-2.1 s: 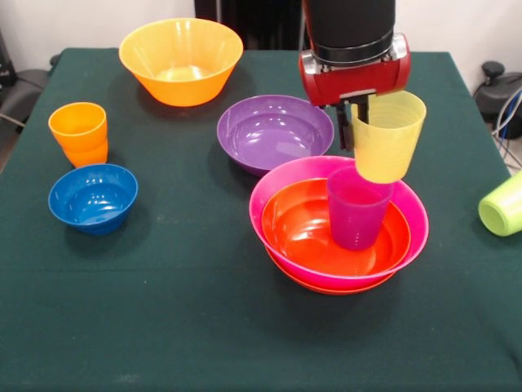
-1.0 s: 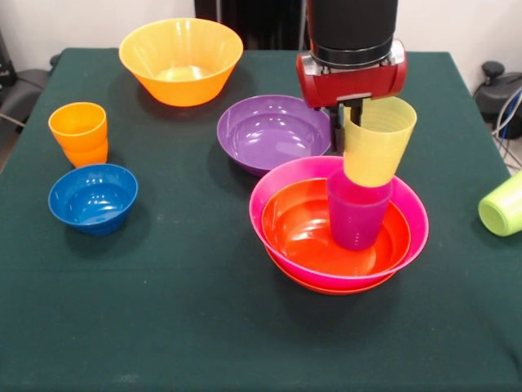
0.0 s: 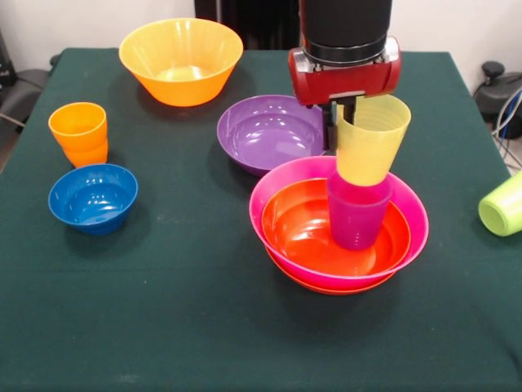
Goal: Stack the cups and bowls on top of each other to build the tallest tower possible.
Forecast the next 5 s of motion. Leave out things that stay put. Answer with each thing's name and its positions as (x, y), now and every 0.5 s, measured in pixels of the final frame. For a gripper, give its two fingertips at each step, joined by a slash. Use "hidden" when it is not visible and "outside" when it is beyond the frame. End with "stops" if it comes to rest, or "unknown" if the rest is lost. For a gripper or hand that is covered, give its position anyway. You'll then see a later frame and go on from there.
yellow plastic cup: (371, 139) (366, 145) (360, 152) (357, 162) (357, 163) (358, 183) (360, 196) stops
gripper: (343, 148)/(343, 148) (339, 155)/(339, 155) (332, 162)/(332, 162) (331, 169)/(331, 169) (331, 170)/(331, 170) (340, 169)/(322, 171) (348, 168)/(314, 172) (348, 166)/(313, 170) (345, 123)/(308, 127) (350, 87)/(310, 91) (354, 68)/(316, 72)

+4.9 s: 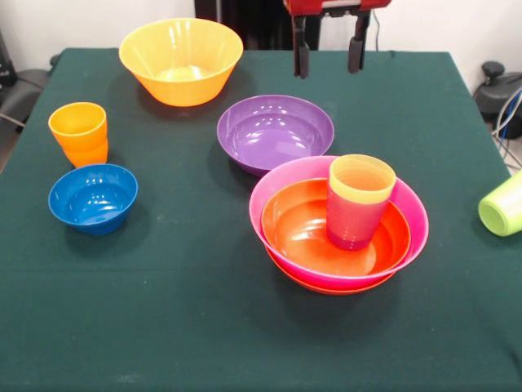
gripper: (354, 70)/(315, 74) (341, 75)/(305, 79) (331, 83)/(297, 86) (318, 45)/(287, 47) (316, 43)/(286, 43) (324, 67)/(295, 67) (328, 79)/(301, 80) (329, 90)/(303, 91) (327, 101)/(301, 102) (327, 110)/(301, 111) (327, 122)/(302, 123)

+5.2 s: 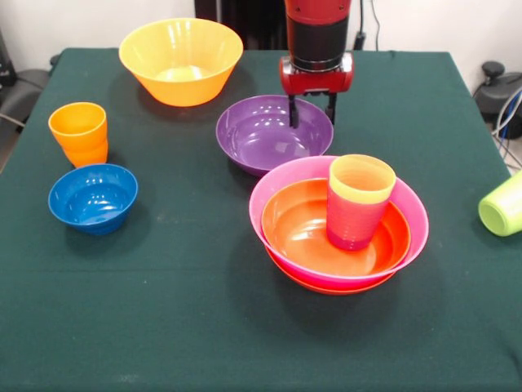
purple plastic bowl: (274, 135) (267, 135) (262, 135) (259, 131) (254, 96) (250, 69) (258, 46) (277, 22) (294, 2) (298, 0) (305, 11)
gripper: (328, 125)/(302, 126) (323, 128)/(308, 129) (319, 132)/(309, 132) (315, 121)/(310, 121) (307, 76)/(307, 76) (307, 45)/(307, 45) (315, 21)/(315, 21) outside outside outside outside

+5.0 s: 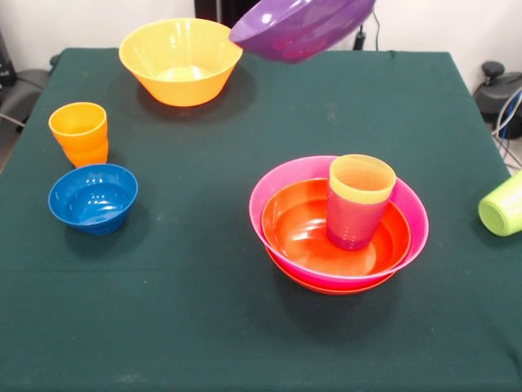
purple plastic bowl: (306, 12) (311, 34) (317, 56) (324, 68) (333, 76) (335, 78) (332, 90) (336, 86) (351, 86) (349, 92) (341, 107)
gripper: outside outside (399, 18)/(399, 18) (403, 33)/(403, 33) (414, 41)/(414, 41) (417, 41)/(417, 41) (414, 58)/(414, 58) (420, 52)/(420, 52) (436, 51)/(436, 51) (437, 57)/(437, 57) (424, 78)/(424, 78)

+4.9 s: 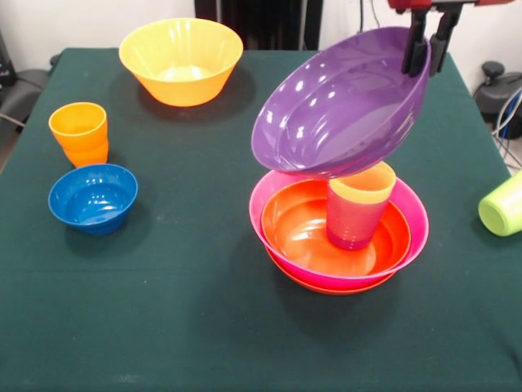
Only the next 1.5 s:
purple plastic bowl: (343, 105) (330, 115) (326, 116) (324, 116)
gripper: (428, 74)/(428, 74) (412, 87)/(412, 87) (407, 87)/(407, 87) (407, 87)/(407, 87)

